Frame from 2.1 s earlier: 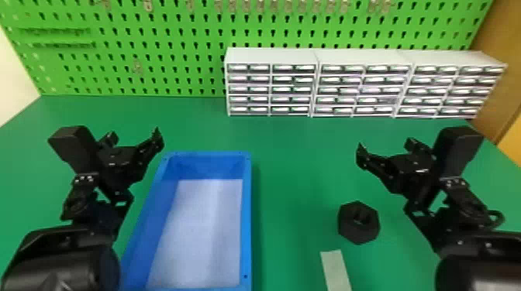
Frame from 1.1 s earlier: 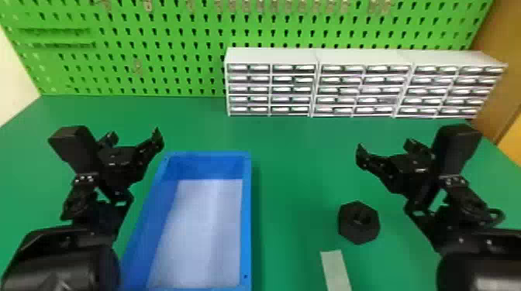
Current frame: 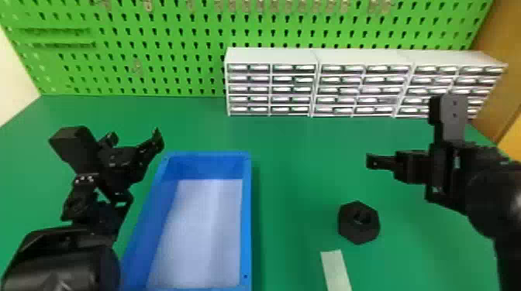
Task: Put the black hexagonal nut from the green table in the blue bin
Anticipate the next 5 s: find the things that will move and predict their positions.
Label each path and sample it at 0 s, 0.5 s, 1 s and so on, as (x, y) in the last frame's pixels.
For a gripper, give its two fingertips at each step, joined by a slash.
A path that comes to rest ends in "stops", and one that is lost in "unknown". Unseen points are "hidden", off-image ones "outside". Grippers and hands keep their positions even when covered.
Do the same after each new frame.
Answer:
black hexagonal nut: (359, 223) (359, 223) (359, 223) (359, 223) (359, 223) (359, 223) (361, 228) (365, 229) (372, 229) (372, 228) (367, 217)
robot's right gripper: (368, 158)/(411, 158) (377, 153)/(423, 153) (378, 162)/(422, 163) (370, 188)/(412, 191) (367, 203)/(408, 206) (367, 217)/(408, 221) (366, 225)/(407, 230) (369, 228)/(405, 233) (379, 231)/(391, 232) (375, 234)/(386, 235) (371, 220)/(381, 221)

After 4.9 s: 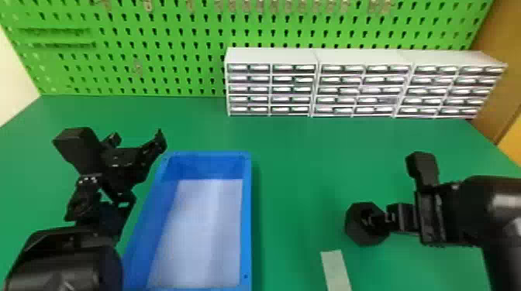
black hexagonal nut: (367, 224) (367, 188) (368, 152) (365, 123) (348, 119) (323, 122) (293, 132) (267, 145) (244, 163) (226, 176) (211, 185)
robot's right gripper: (371, 225)/(381, 226) (367, 189)/(377, 190) (364, 147)/(374, 148) (376, 114)/(386, 114) (361, 110)/(372, 110) (328, 117)/(338, 116) (295, 126)/(305, 124) (269, 141)/(277, 139) (244, 158)/(252, 155) (227, 171)/(235, 167) (212, 183)/(219, 179)

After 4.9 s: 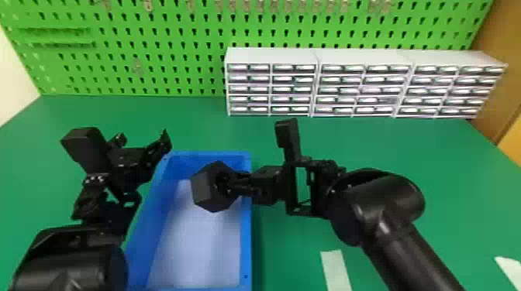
black hexagonal nut: (214, 186) (197, 182) (181, 179) (178, 186) (176, 191) stops
robot's right gripper: (215, 182)/(222, 178) (205, 183)/(214, 177) (209, 186)/(232, 171) (224, 172)/(249, 158) (266, 136)/(293, 126) (338, 102)/(378, 100) (396, 107)/(448, 104) (403, 137)/(457, 134) (396, 159)/(449, 157) (386, 160)/(438, 156) (380, 160)/(431, 155)

